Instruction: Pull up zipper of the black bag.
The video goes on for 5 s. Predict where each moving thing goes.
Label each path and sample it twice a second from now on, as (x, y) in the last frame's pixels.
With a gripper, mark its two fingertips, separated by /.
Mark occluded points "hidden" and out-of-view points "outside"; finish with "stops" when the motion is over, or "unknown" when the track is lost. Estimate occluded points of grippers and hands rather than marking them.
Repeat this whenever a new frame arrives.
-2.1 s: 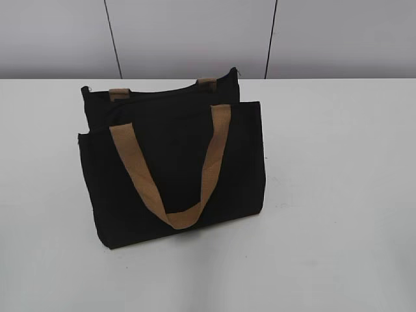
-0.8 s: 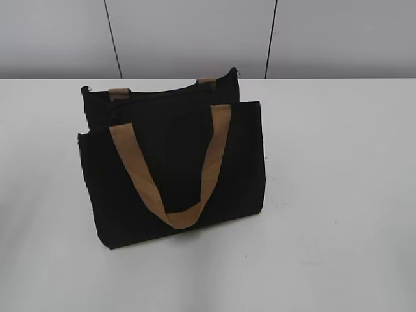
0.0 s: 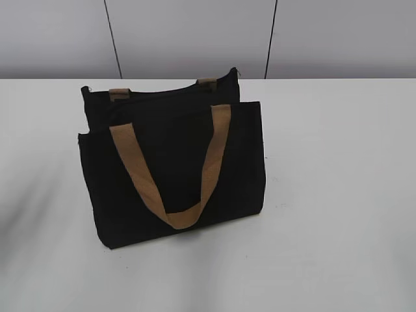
robot's left gripper: outside/(1, 110) (39, 147)/(54, 149) (70, 182)/(85, 188) (78, 179)/(105, 189) (83, 176)/(105, 185) (98, 180)/(116, 188) (103, 180)/(115, 186) (104, 177)/(115, 183) (108, 182)/(109, 182) (103, 166)/(104, 167) (72, 125)/(73, 126)

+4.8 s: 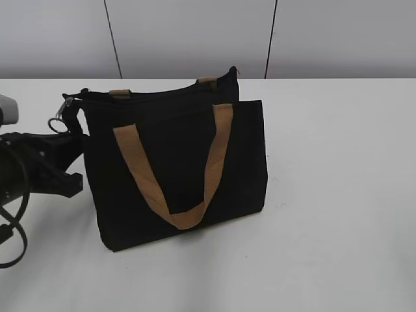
robot's left gripper: (81, 136)/(82, 136) (59, 110)/(60, 110) (55, 107)/(56, 107) (52, 101)/(53, 101) (52, 89)/(53, 89) (54, 89)/(55, 89) stops
robot's right gripper: outside outside outside outside outside (396, 166)/outside (253, 139)/(268, 115) (157, 111)/(170, 88) (101, 116)/(114, 97) (93, 119)/(108, 100) (93, 122)/(105, 108)

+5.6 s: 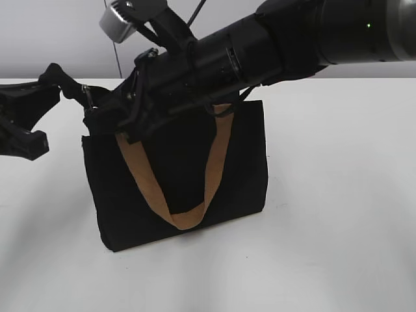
robot's left gripper: (55, 92)/(55, 92) (55, 93)/(56, 93) (55, 93)/(56, 93) (55, 93)/(56, 93) (55, 93)/(56, 93) (55, 93)/(56, 93) (55, 93)/(56, 93) (57, 122)/(58, 123) (56, 144)/(56, 145) (55, 152)/(55, 152) (54, 154)/(55, 155)
robot's right gripper: (89, 118)/(101, 104) (90, 115)/(101, 105) (91, 117)/(101, 106) (93, 115)/(101, 107) (97, 119)/(103, 111) (98, 117)/(103, 112) (101, 115)/(101, 115) (106, 118)/(106, 118) (104, 119)/(104, 119) (118, 100)/(118, 100) (133, 92)/(133, 92)

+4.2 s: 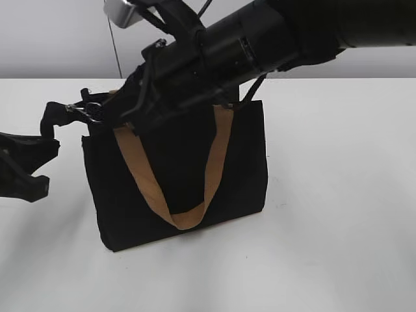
robot's left gripper: (55, 147)/(56, 147) (54, 154)/(55, 154) (53, 162)/(54, 162) (39, 159)/(40, 159) (26, 155)/(27, 155) (26, 158)/(27, 158) (22, 152)/(23, 152) (8, 134)/(9, 134) outside outside outside
robot's right gripper: (103, 108)/(103, 108) (132, 92)/(132, 92) (135, 90)/(135, 90) (138, 86)/(138, 86) (148, 92)/(148, 92) (156, 97)/(156, 97) (157, 94)/(157, 94) (157, 94)/(157, 94) (155, 93)/(155, 93) (158, 96)/(158, 96) (162, 95)/(162, 95)

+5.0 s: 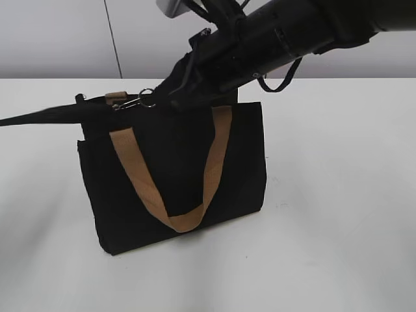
robot's left gripper: outside outside outside outside outside outside/(3, 165) outside outside outside outside outside
robot's right gripper: (165, 94)/(165, 94) (184, 88)/(184, 88) (223, 82)/(223, 82) (235, 82)/(235, 82) (233, 80)/(243, 77) (261, 96)/(276, 90) (289, 91)/(306, 85) (371, 142)/(391, 129) outside outside outside

